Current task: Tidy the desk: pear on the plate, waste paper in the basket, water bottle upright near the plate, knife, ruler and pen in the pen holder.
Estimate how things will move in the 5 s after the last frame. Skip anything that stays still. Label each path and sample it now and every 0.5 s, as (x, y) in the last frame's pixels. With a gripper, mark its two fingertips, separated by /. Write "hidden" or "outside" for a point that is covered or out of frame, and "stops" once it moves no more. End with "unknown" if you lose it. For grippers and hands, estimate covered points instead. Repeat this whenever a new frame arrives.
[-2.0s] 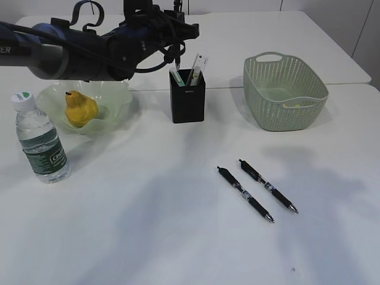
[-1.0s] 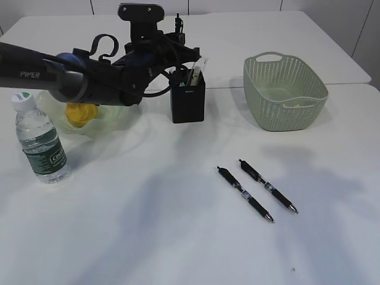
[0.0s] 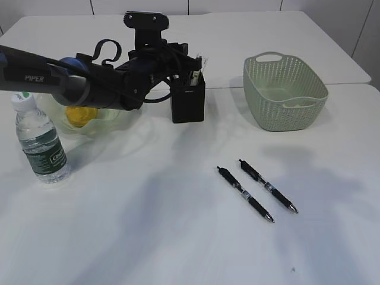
robot's left gripper: (186, 48)/(193, 48) (185, 55)/(194, 56) (185, 38)/(194, 39) (173, 27)/(183, 29) (144, 26)/(156, 29) (99, 15)/(112, 19) (62, 38)/(76, 42) outside/(9, 69) outside outside outside
robot's right gripper: outside outside outside outside outside (352, 107)/(370, 102) (310, 124)/(325, 119) (278, 136)/(291, 128) (273, 152)/(285, 145) (262, 156)/(277, 147) (251, 167)/(266, 157)

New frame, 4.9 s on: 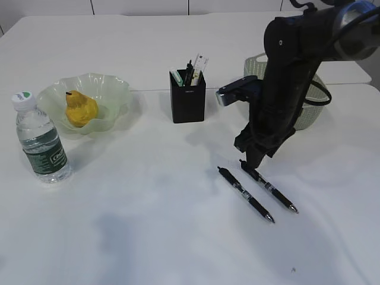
black pen: (268, 186) (268, 186) (268, 186) (268, 186) (268, 186) (267, 187) (269, 188) (256, 147) (239, 112) (221, 77) (207, 46)
robot's right gripper: (251, 165)/(265, 155) (251, 173)/(265, 163) (245, 174)/(260, 165) (245, 179)/(260, 170) (246, 179)/(258, 171) (249, 178)/(255, 174) (251, 177)/(256, 175) (240, 137)/(244, 135) (227, 92)/(232, 90) (209, 62)/(213, 60) (198, 23)/(203, 21)

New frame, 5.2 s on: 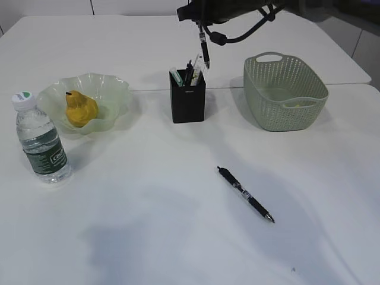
black pen: (202, 34) (188, 41) (190, 61) (192, 71) (191, 79) (186, 86) (183, 92) stops
robot's right gripper: (194, 17)/(199, 16) (183, 26)/(188, 25) (186, 50)/(191, 49) (188, 56)/(192, 55) (189, 65)/(193, 64) (183, 63)/(197, 60) (190, 37)/(210, 29) (213, 78)/(231, 69) (215, 100)/(234, 92) (213, 106)/(232, 98) (222, 159)/(240, 150)

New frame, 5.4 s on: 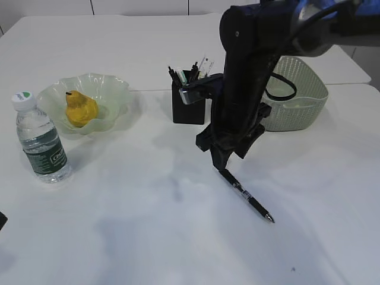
black pen: (246, 194) (246, 194) (246, 194) (246, 194) (246, 194) (246, 194) (245, 194) (243, 186) (240, 165) (240, 133) (241, 105)
robot's right gripper: (218, 166)/(237, 155) (222, 177)/(240, 166) (220, 184)/(236, 173) (219, 182)/(232, 173) (218, 178)/(231, 170) (220, 181)/(233, 173) (223, 185)/(233, 178) (227, 182)/(232, 179) (223, 160)/(227, 157) (221, 120)/(226, 117) (224, 89)/(229, 86)

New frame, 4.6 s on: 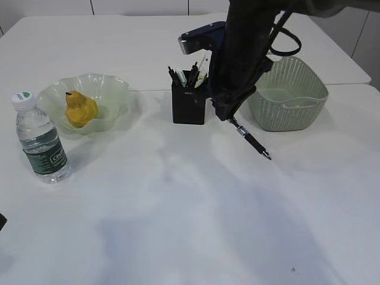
black pen: (240, 129) (242, 101) (229, 81) (213, 62) (205, 66) (206, 54) (206, 42) (205, 36) (204, 43) (202, 54) (200, 62)
robot's left gripper: outside outside outside outside outside outside outside outside outside/(4, 213) outside/(7, 208) outside/(11, 200)
robot's right gripper: (222, 114)/(227, 112) (223, 86)/(228, 83) (212, 64)/(216, 61) (198, 41)/(203, 38) (192, 56)/(196, 54) (197, 52)/(202, 50) (200, 30)/(205, 28) (204, 9)/(210, 7) (201, 26)/(206, 25) (199, 38)/(204, 37) (198, 49)/(203, 48)

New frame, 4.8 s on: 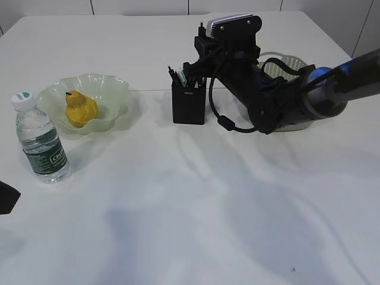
black pen: (201, 60) (200, 63) (193, 81) (187, 95) stops
robot's left gripper: outside/(10, 203) outside/(12, 199) outside/(12, 198) outside/(12, 198) outside/(13, 197) outside/(12, 196) outside outside outside stops
robot's right gripper: (199, 44)/(204, 43) (198, 47)/(203, 46) (195, 48)/(207, 45) (195, 42)/(208, 39) (200, 13)/(214, 9) outside (258, 17)/(274, 11) (310, 60)/(328, 51) outside outside outside

